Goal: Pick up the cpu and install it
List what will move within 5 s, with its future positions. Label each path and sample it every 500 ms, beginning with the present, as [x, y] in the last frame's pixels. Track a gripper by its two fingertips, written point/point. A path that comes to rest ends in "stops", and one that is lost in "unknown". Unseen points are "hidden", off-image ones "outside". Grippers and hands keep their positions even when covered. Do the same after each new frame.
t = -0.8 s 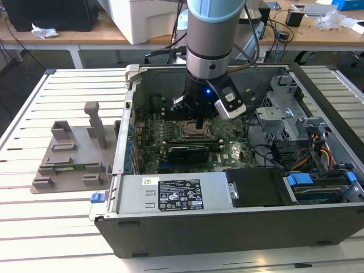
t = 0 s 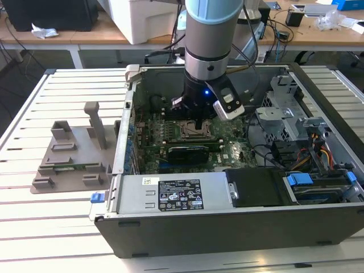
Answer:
gripper: [197, 127]/[197, 127] [195, 128]/[195, 128] [191, 130]/[191, 130] [188, 133]/[188, 133] [184, 136]/[184, 136] [180, 140]/[179, 140] [178, 140]/[178, 140] [178, 138]/[178, 138] [178, 138]/[178, 138] [179, 138]/[178, 138] [179, 134]/[179, 134]

